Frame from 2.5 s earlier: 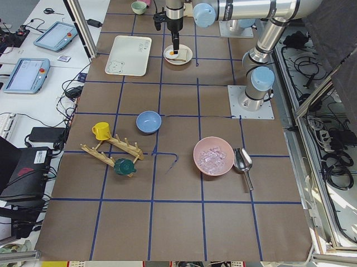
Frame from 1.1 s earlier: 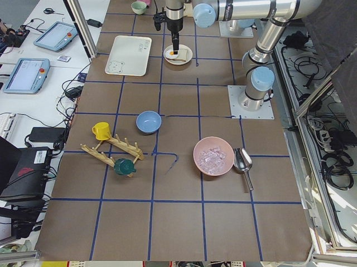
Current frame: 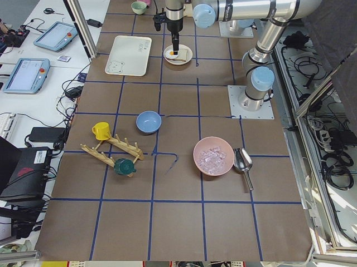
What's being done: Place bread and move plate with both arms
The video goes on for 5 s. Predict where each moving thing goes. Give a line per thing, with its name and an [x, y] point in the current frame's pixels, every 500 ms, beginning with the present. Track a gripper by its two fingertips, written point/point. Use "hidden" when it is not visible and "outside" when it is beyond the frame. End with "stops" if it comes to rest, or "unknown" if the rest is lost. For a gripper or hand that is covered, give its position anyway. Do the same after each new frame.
robot's right gripper: outside outside outside outside [174, 2]/outside [174, 11]/[175, 1] [175, 11]/[176, 1] [176, 11]/[177, 1] [178, 10]/[178, 1] [178, 10]/[179, 3] [179, 7]/[179, 6]

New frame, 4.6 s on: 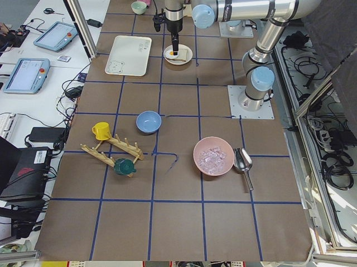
brown-crusted bread slice: hidden hidden hidden hidden hidden hidden hidden [179, 31] [178, 38] [178, 45] [178, 48]
robot's right gripper: [178, 9]/[179, 4] [178, 7]/[178, 6] [178, 3]/[178, 3] [178, 2]/[178, 2] outside outside outside [178, 20]/[178, 19] [179, 36]/[179, 36] [179, 41]/[180, 41] [180, 44]/[180, 44]

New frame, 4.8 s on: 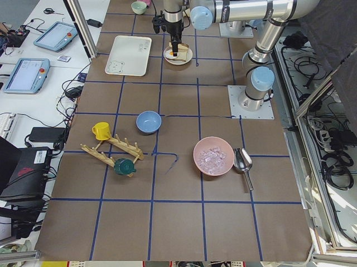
robot's left gripper: [175, 57]/[174, 46] [175, 57]/[174, 46] [175, 58]/[174, 46] [176, 59]/[175, 48] [176, 63]/[174, 51] [167, 70]/[166, 59] [168, 66]/[168, 58] [171, 66]/[171, 60] [174, 68]/[175, 61] [176, 68]/[177, 62] [176, 65]/[176, 64]
robot's right gripper: [180, 43]/[180, 43] [180, 45]/[180, 45] [178, 47]/[179, 43] [172, 41]/[173, 31] [168, 14]/[167, 5] outside outside outside outside stops

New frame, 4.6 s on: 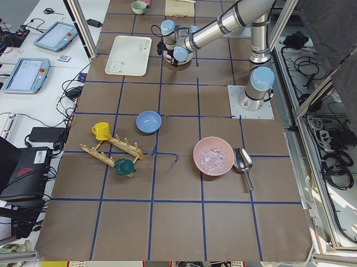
cream round plate: [178, 55] [173, 51] [167, 48] [160, 45] [145, 47] [136, 49] [131, 52] stops
brown-crusted bread slice: [177, 52] hidden hidden hidden hidden hidden hidden hidden hidden [128, 51] [128, 51]
robot's left gripper: [176, 67]/[177, 63] [175, 64]/[175, 64] [170, 57]/[170, 57] [161, 56]/[161, 55] [146, 57]/[146, 56] [133, 60]/[133, 59] [130, 62]/[130, 62] [129, 65]/[129, 59] [128, 63]/[129, 51] [138, 56]/[139, 45] [154, 50]/[155, 38]

